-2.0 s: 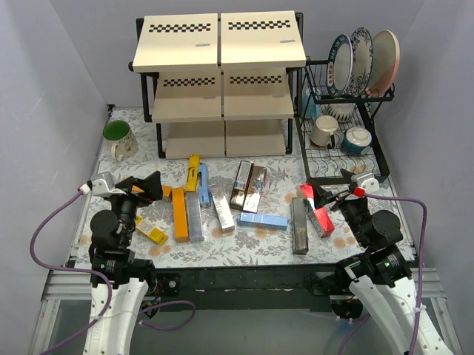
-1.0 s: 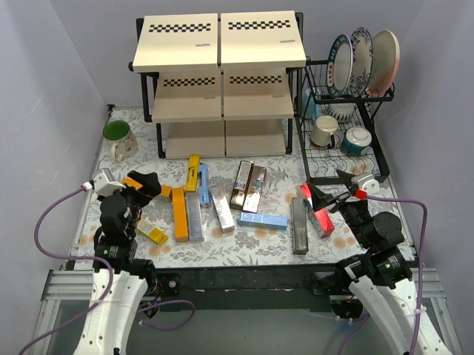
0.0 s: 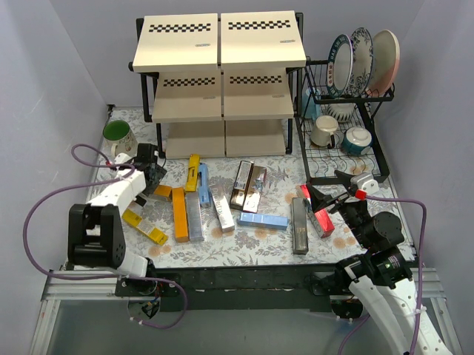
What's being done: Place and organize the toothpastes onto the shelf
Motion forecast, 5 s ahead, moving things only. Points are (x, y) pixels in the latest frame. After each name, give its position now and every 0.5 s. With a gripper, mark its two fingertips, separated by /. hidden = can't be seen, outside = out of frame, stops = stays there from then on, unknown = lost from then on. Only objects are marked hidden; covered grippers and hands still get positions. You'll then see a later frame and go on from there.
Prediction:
orange and silver R&O toothpaste box: (147, 188) (147, 188) (148, 186) (156, 169) (171, 169) (177, 171) (181, 169) (185, 169) (189, 168) (208, 157) (240, 135)
robot's left gripper: (142, 200)/(156, 179) (142, 200)/(152, 183) (142, 191)/(148, 183) (157, 172)/(162, 164) (174, 169)/(177, 163) (181, 170)/(184, 165) (185, 169)/(187, 164) (191, 172)/(193, 167) (195, 174)/(198, 168) (178, 167)/(190, 158) (141, 166)/(165, 160)
robot's right gripper: (307, 183)/(333, 170) (306, 184)/(332, 170) (289, 192)/(309, 174) (244, 210)/(255, 190) (202, 211)/(219, 191) (186, 200)/(206, 181) (181, 201)/(201, 183) (183, 195)/(201, 180) (193, 185)/(205, 177) (202, 187)/(214, 178) (239, 149)/(252, 143)

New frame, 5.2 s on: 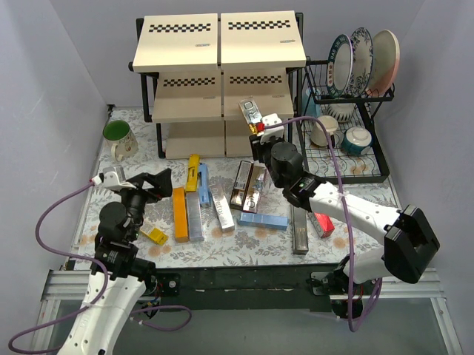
orange and silver R&O toothpaste box: (256, 125) (259, 110) (265, 96) (271, 90) stops
robot's right gripper: (253, 138)/(267, 133) (259, 126)/(273, 122) (265, 111)/(279, 108) (268, 103)/(282, 101) (270, 100)/(283, 99) (264, 101)/(285, 99) (268, 94)/(292, 92) (269, 102)/(288, 99) (273, 99)/(285, 98) (277, 95)/(286, 94) (272, 95)/(289, 94)

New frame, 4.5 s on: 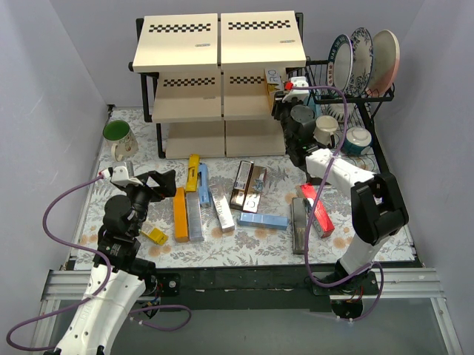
robot's left gripper: (148, 173)/(174, 169) (148, 173)/(174, 169) (148, 173)/(174, 169) (148, 173)/(174, 170) (148, 174)/(174, 170) (150, 174)/(175, 170) (160, 190)/(183, 180) (165, 204)/(188, 191) (166, 206)/(188, 195) (167, 207)/(183, 199) (166, 209)/(183, 200)
robot's right gripper: (277, 94)/(286, 94) (271, 95)/(289, 93) (267, 98)/(287, 94) (270, 101)/(284, 99) (274, 100)/(288, 99) (270, 102)/(294, 99) (279, 129)/(304, 123) (272, 164)/(293, 158) (276, 174)/(296, 169) (276, 182)/(296, 177) (276, 184)/(295, 178)

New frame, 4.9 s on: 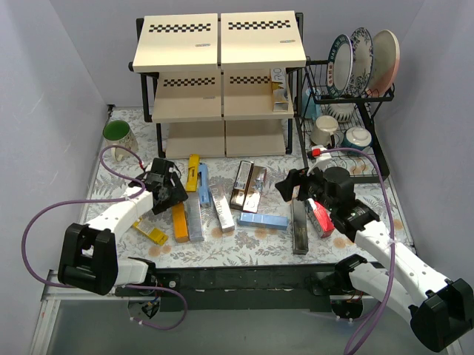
orange and silver R&O toothpaste box: (179, 214) (180, 206) (181, 197) (187, 189) (202, 185) (213, 190) (218, 203) (219, 210) (220, 213) (220, 218) (224, 225)
robot's left gripper: (165, 209)/(183, 200) (171, 210)/(182, 205) (170, 195)/(179, 190) (183, 181)/(190, 177) (199, 176)/(205, 173) (214, 180)/(219, 180) (224, 195)/(229, 198) (224, 204)/(230, 209) (226, 210)/(232, 215) (229, 213)/(234, 219) (226, 206)/(237, 218)
robot's right gripper: (276, 184)/(295, 178) (276, 186)/(295, 180) (273, 190)/(290, 182) (253, 204)/(267, 191) (241, 215)/(254, 199) (238, 208)/(248, 185) (243, 211)/(250, 185) (238, 221)/(236, 193) (243, 214)/(237, 192) (240, 210)/(235, 195) (246, 217)/(242, 203)

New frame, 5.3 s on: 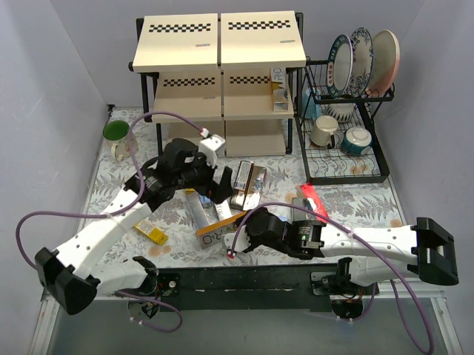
orange and silver R&O toothpaste box: (229, 229) (223, 206) (216, 182) (217, 183) (219, 183) (218, 184) (220, 185) (222, 185) (229, 142) (236, 96) (247, 87)
robot's left gripper: (213, 177)/(234, 192) (165, 169)/(189, 161) (189, 179)/(207, 174) (199, 175)/(213, 167) (198, 181)/(210, 169) (206, 175)/(212, 168) (209, 177)/(213, 171) (211, 177)/(214, 171) (188, 166)/(199, 152) (128, 166)/(150, 154) (133, 173)/(159, 161)
robot's right gripper: (250, 225)/(248, 211) (238, 215)/(245, 201) (229, 208)/(240, 198) (227, 208)/(238, 200) (227, 208)/(238, 200) (224, 210)/(235, 202) (228, 210)/(238, 202) (231, 206)/(240, 197) (233, 190)/(244, 181) (233, 116)/(248, 111) (244, 110)/(258, 107)

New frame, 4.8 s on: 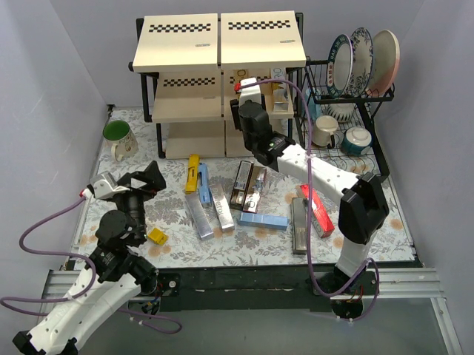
orange and silver R&O toothpaste box: (244, 87) (252, 88) (257, 90) (258, 91) (260, 91) (263, 90) stops
robot's left gripper: (129, 172)/(155, 160) (132, 173)/(159, 161) (134, 173)/(161, 162) (134, 173)/(161, 162) (135, 173)/(162, 162) (135, 173)/(163, 162) (138, 172)/(165, 163) (140, 172)/(168, 163) stops
robot's right gripper: (242, 110)/(256, 107) (250, 104)/(264, 102) (253, 103)/(267, 100) (253, 101)/(268, 98) (256, 99)/(270, 97) (257, 98)/(271, 95) (260, 96)/(278, 92) (266, 111)/(281, 107) (268, 115)/(280, 113) (268, 107)/(279, 106) (266, 107)/(277, 106)

